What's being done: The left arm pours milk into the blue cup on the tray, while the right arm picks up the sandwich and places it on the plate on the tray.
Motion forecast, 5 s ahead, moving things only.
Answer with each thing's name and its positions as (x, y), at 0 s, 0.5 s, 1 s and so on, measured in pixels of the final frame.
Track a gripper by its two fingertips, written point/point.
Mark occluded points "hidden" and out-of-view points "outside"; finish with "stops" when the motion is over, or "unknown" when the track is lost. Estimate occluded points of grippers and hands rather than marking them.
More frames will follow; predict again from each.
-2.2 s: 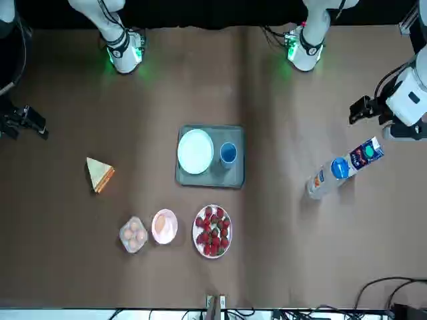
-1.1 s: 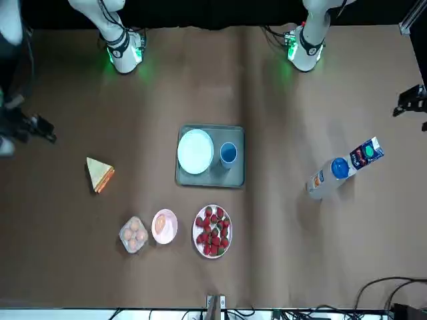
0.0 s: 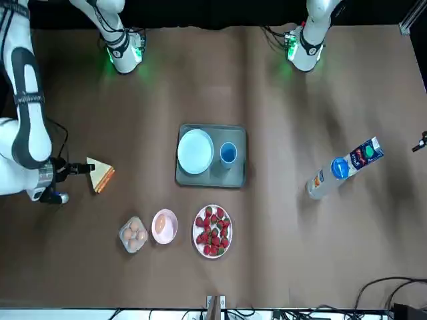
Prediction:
triangular sandwich: (99, 174) (99, 174) (99, 174) (100, 174) (112, 172) (136, 167) (167, 160) (191, 155) (196, 155) stops
left gripper: (95, 167)/(89, 168) (99, 167)/(92, 169) (99, 166)/(93, 169) (99, 166)/(93, 169) (110, 165)/(104, 167) (133, 160)/(128, 163) (166, 153)/(162, 157) (192, 148)/(188, 152) (198, 148)/(193, 152) (191, 153)/(185, 156) (155, 169)/(148, 170)
right gripper: (412, 150)/(426, 177) (396, 153)/(407, 179) (392, 144)/(402, 170) (383, 136)/(394, 162) (374, 133)/(385, 159) (370, 136)/(381, 160) (369, 139)/(379, 165) (364, 141)/(375, 168) (354, 144)/(369, 169) (351, 149)/(365, 172) (349, 155)/(361, 175)

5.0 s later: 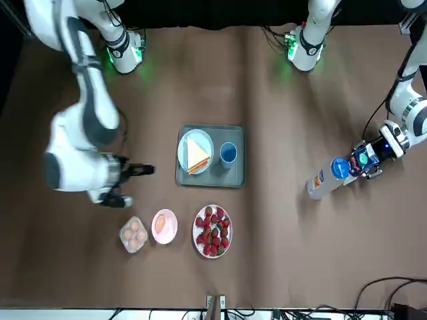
blue and white milk carton: (358, 163) (368, 166) (374, 160) (359, 141) (317, 137) (284, 139) (263, 142) (250, 147) (252, 151) (255, 151) (283, 145)
left gripper: (155, 169)/(148, 170) (115, 155)/(100, 155) (82, 142)/(59, 142) (69, 132)/(42, 133) (61, 125)/(34, 124) (60, 117)/(34, 116) (63, 115)/(37, 114) (56, 113)/(30, 112) (52, 113)/(25, 113) stops
right gripper: (349, 155)/(361, 175) (362, 157)/(372, 178) (373, 150)/(381, 174) (362, 127)/(367, 156) (318, 125)/(324, 151) (283, 129)/(293, 152) (258, 133)/(269, 154) (247, 135)/(253, 160) (250, 139)/(255, 164) (252, 139)/(258, 165) (280, 133)/(290, 160)

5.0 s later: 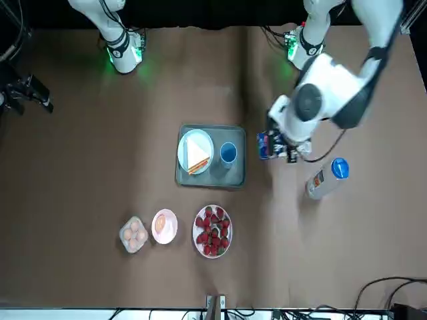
blue and white milk carton: (283, 145) (329, 133) (373, 131) (386, 142) (374, 155) (366, 161) (365, 161) (367, 161) (372, 161) stops
right gripper: (280, 133)/(290, 160) (333, 121)/(340, 148) (378, 116)/(382, 147) (389, 131)/(392, 160) (377, 145)/(379, 170) (369, 152)/(371, 175) (368, 149)/(369, 176) (373, 145)/(373, 177) (382, 144)/(383, 177) outside outside

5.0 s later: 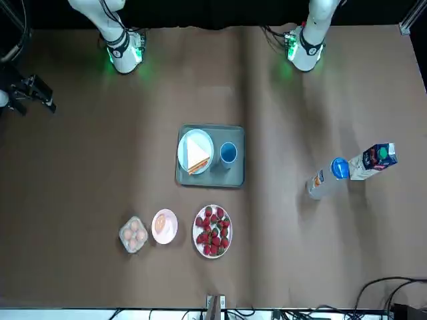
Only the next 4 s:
right gripper: outside (385, 140)/(399, 179) (347, 135)/(357, 166) (332, 131)/(339, 151) (331, 128)/(336, 142) (329, 126)/(333, 133) (336, 121)/(339, 128) (343, 117)/(345, 123) (350, 113)/(351, 119)

